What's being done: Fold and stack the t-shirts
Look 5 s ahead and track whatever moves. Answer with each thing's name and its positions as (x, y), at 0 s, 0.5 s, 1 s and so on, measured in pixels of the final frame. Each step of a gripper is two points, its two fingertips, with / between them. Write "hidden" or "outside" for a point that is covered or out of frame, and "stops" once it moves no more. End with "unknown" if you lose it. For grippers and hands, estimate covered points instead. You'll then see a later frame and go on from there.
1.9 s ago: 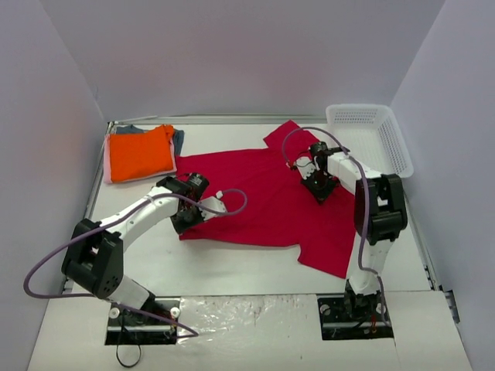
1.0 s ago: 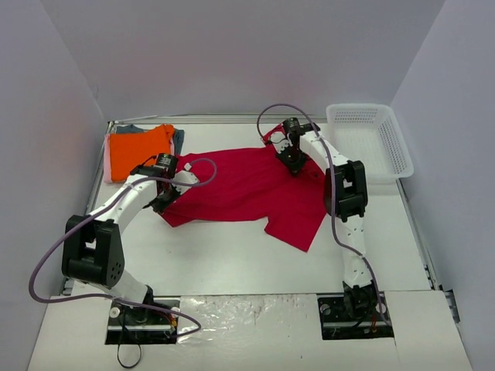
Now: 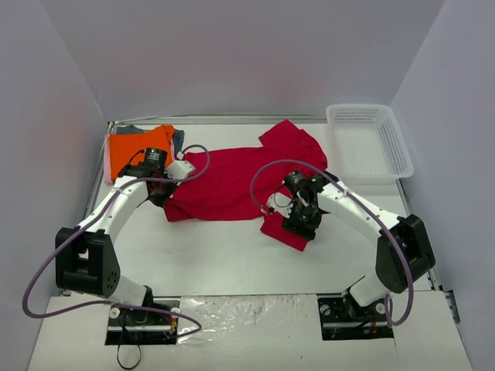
red t-shirt: (255, 185) (255, 185) (255, 185) (256, 185) (256, 186) (256, 191) (254, 198) (253, 199) (254, 195) stops
robot's left gripper: (161, 202)/(161, 202) (165, 207)/(165, 207) (163, 205)/(163, 205) (164, 207)/(164, 207) (164, 209)/(164, 209) (157, 229)/(157, 229) (156, 246)/(156, 246) (156, 243)/(156, 243) (156, 230)/(156, 231) (158, 219)/(158, 219) (160, 214)/(160, 215)
robot's right gripper: (308, 240)/(310, 229) (305, 255)/(307, 241) (301, 256)/(303, 242) (302, 247)/(303, 245) (312, 235)/(312, 235) (329, 244)/(329, 244) (330, 247)/(330, 247) (327, 230)/(327, 230) (319, 203)/(319, 203) (312, 188)/(312, 188) (309, 187)/(309, 187)

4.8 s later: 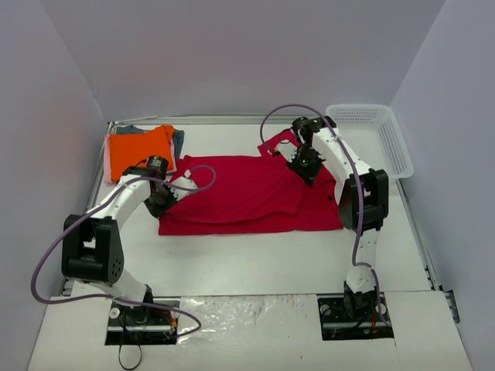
robot's left gripper: (159, 216)/(159, 216) (160, 213)/(161, 214) (159, 205)/(162, 210) (148, 197)/(153, 203) (148, 196)/(154, 202) (146, 198)/(153, 204) (147, 202)/(154, 207) (147, 203)/(154, 209) (153, 215)/(159, 223) (157, 227)/(162, 236) (159, 229)/(163, 236)
robot's right gripper: (310, 186)/(310, 186) (311, 186)/(311, 186) (305, 189)/(310, 182) (312, 194)/(312, 194) (305, 206)/(305, 206) (297, 214)/(297, 214) (292, 212)/(292, 212) (281, 190)/(281, 190) (300, 200)/(303, 196) (315, 209)/(321, 203) (324, 214)/(331, 207)

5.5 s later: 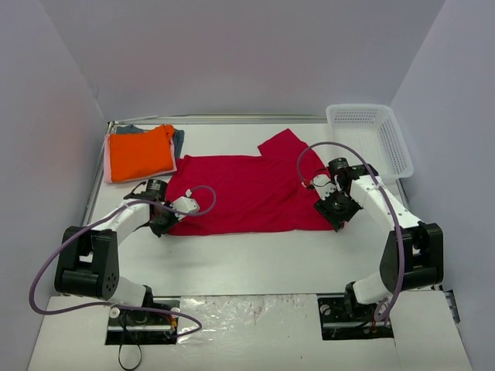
red t-shirt: (254, 190) (254, 190) (254, 190) (254, 190) (255, 191) (257, 197) (259, 205) (261, 212) (262, 218) stops
robot's left gripper: (164, 232)/(164, 232) (164, 231)/(164, 231) (164, 230)/(164, 230) (164, 230)/(164, 230) (156, 227)/(156, 228) (151, 226)/(151, 227) (149, 235)/(149, 235) (148, 252)/(150, 259) (155, 225)/(159, 231) (150, 195)/(157, 196) (159, 189)/(165, 188)
robot's right gripper: (336, 231)/(344, 223) (338, 234)/(345, 228) (339, 234)/(343, 230) (341, 231)/(341, 231) (348, 225)/(348, 225) (353, 225)/(353, 225) (358, 231)/(358, 231) (356, 246)/(360, 241) (350, 222)/(358, 213) (323, 184)/(330, 177) (306, 175)/(312, 169)

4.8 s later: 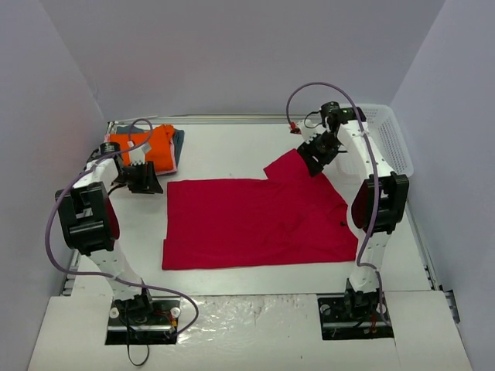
robot's left gripper: (156, 193)/(162, 192) (163, 189)/(168, 187) (165, 186)/(171, 185) (167, 183)/(171, 182) (172, 184)/(172, 184) (170, 184)/(170, 184) stops
robot's right gripper: (311, 176)/(318, 169) (306, 178)/(311, 172) (306, 177)/(311, 171) (307, 176)/(312, 170) (307, 178)/(312, 173) (304, 165)/(310, 160) (295, 153)/(302, 150) (292, 153)/(298, 152) (293, 154)/(297, 153) (293, 153)/(294, 153) (293, 152)/(293, 152)

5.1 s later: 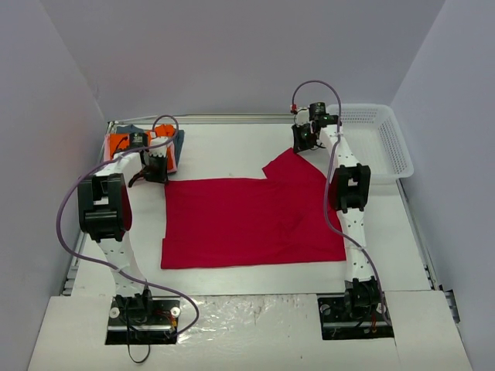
red t-shirt: (261, 218) (261, 217) (261, 218) (260, 220) (261, 228) (261, 233) stops
robot's left gripper: (168, 183)/(168, 183) (169, 177)/(169, 177) (169, 181)/(169, 181) (165, 191)/(165, 191) (164, 202)/(164, 202) (163, 214)/(163, 214) (164, 221)/(164, 221) (165, 228)/(165, 228) (166, 234)/(170, 241) (167, 221)/(172, 228) (165, 217)/(171, 223)
robot's right gripper: (293, 152)/(293, 152) (297, 146)/(297, 146) (307, 153)/(307, 153) (318, 163)/(318, 163) (325, 180)/(325, 180) (331, 195)/(331, 195) (332, 204)/(332, 204) (334, 216)/(334, 216) (330, 226)/(337, 220) (310, 220)/(315, 216) (301, 215)/(305, 212)

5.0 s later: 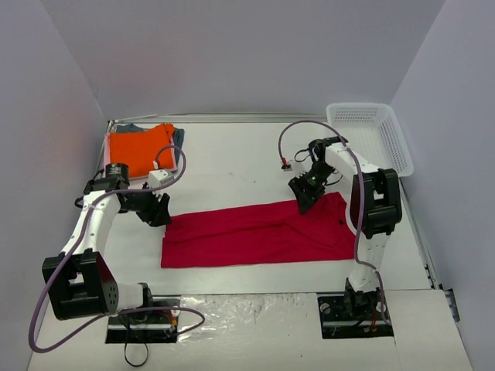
robot's right gripper: (301, 215)/(305, 211) (297, 216)/(300, 213) (297, 218)/(297, 218) (294, 226)/(294, 226) (292, 242)/(292, 242) (292, 254)/(293, 253) (292, 257)/(295, 252) (297, 237)/(297, 237) (305, 233)/(305, 233) (312, 248)/(312, 248) (300, 227)/(300, 227)

